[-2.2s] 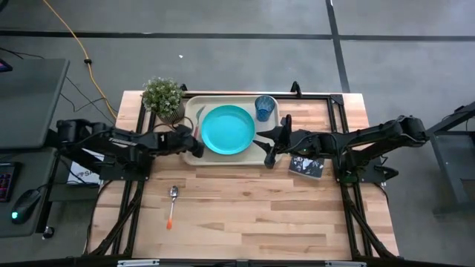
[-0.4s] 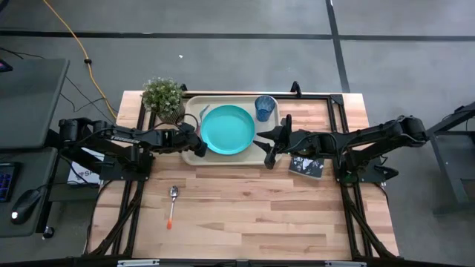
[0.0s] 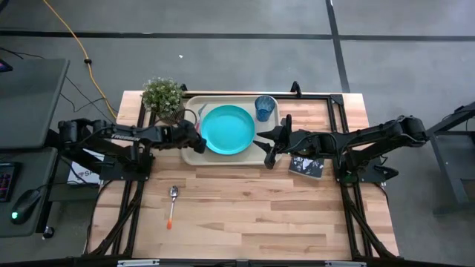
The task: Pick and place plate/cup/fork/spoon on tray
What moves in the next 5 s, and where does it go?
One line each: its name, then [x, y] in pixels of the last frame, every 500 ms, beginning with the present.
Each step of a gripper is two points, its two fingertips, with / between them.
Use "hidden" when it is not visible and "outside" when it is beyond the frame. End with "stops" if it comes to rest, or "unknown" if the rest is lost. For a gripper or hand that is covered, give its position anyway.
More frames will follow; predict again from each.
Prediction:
fork with pink handle: [199, 121] [200, 120] [205, 119] [206, 119] [202, 117] [204, 125] [201, 122] [206, 128] stops
robot's left gripper: [197, 138]/[197, 138] [199, 139]/[199, 139] [201, 137]/[201, 137] [203, 134]/[203, 134] [199, 133]/[199, 133] [203, 144]/[203, 144] [201, 142]/[202, 142] [200, 141]/[202, 142] [198, 137]/[201, 138] [197, 133]/[199, 134] [200, 129]/[201, 129]

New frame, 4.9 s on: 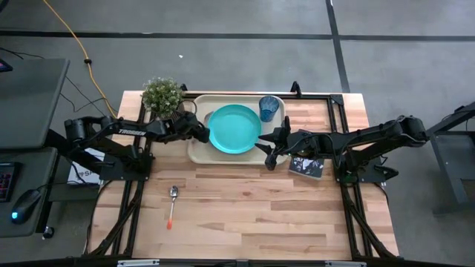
robot's left gripper: [201, 129]/[202, 129] [195, 135]/[195, 135] [195, 137]/[195, 137] [194, 140]/[194, 140] [196, 144]/[196, 144] [200, 147]/[200, 147] [201, 146]/[201, 146] [198, 143]/[198, 143] [203, 146]/[203, 146] [208, 144]/[208, 144] [208, 142]/[208, 142]

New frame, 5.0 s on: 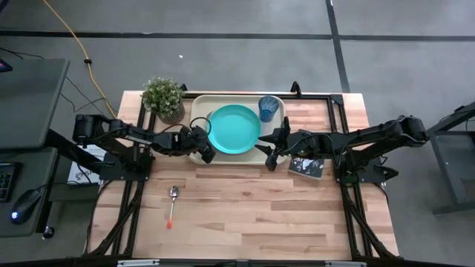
robot's left gripper: [208, 142]/[208, 142] [207, 141]/[207, 141] [206, 139]/[206, 139] [208, 147]/[209, 149] [202, 146]/[209, 152] [202, 139]/[209, 145] [201, 137]/[206, 141] [203, 137]/[204, 137] [199, 135]/[204, 139] [200, 132]/[208, 138] [204, 136]/[206, 138]

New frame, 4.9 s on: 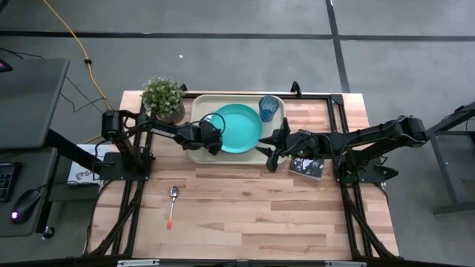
fork with pink handle: [207, 129] [207, 129] [209, 129] [222, 132] [229, 137] [234, 144] [238, 151] [239, 152] [240, 154] [251, 165] [250, 171]
turquoise plate: [235, 128] [245, 135] stops
robot's left gripper: [203, 135]/[207, 138] [203, 134]/[203, 134] [205, 125]/[205, 125] [219, 131]/[219, 131] [218, 145]/[218, 145] [225, 153]/[225, 153] [236, 160]/[236, 160] [236, 160]/[236, 160] [231, 150]/[232, 154] [224, 151]/[225, 162] [233, 155]/[233, 167]
robot's right gripper: [256, 147]/[259, 141] [256, 148]/[259, 141] [256, 148]/[259, 141] [256, 148]/[259, 142] [253, 146]/[255, 139] [251, 147]/[251, 139] [246, 151]/[247, 143] [247, 146]/[248, 142] [250, 141]/[250, 141] [257, 152]/[257, 152] [256, 157]/[256, 157]

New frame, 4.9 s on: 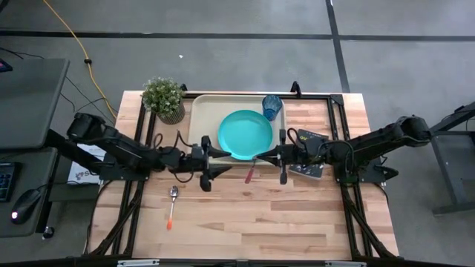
fork with pink handle: [252, 170] [244, 178] [239, 179] [239, 170] [232, 162] [222, 158] stops
robot's left gripper: [231, 155]/[232, 167] [240, 162]/[240, 174] [239, 160]/[241, 171] [240, 163]/[240, 163] [227, 153]/[227, 153] [215, 139]/[215, 139] [218, 133]/[218, 133] [218, 133]/[218, 133] [215, 131]/[217, 135] [191, 135]/[197, 141] [193, 149]/[199, 152]
robot's right gripper: [257, 156]/[257, 156] [248, 164]/[248, 164] [239, 168]/[239, 168] [239, 167]/[239, 167] [246, 171]/[246, 162] [252, 169]/[253, 158] stops

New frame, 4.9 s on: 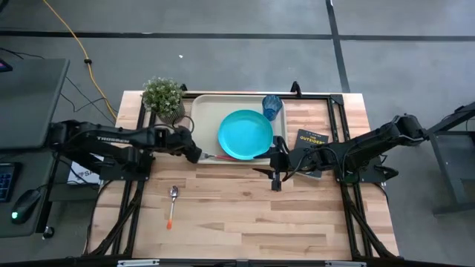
fork with pink handle: [220, 157] [220, 157] [220, 157] [221, 157] [223, 155] [218, 153] [206, 154] [189, 158] [195, 152] [204, 148] [204, 148]
robot's left gripper: [191, 148]/[196, 151] [194, 151]/[199, 153] [197, 153]/[201, 155] [198, 153]/[200, 154] [201, 151]/[201, 151] [201, 148]/[201, 148] [200, 136]/[200, 136] [200, 126]/[200, 126] [194, 129]/[194, 129] [199, 140]/[200, 142] [207, 141]/[204, 151]

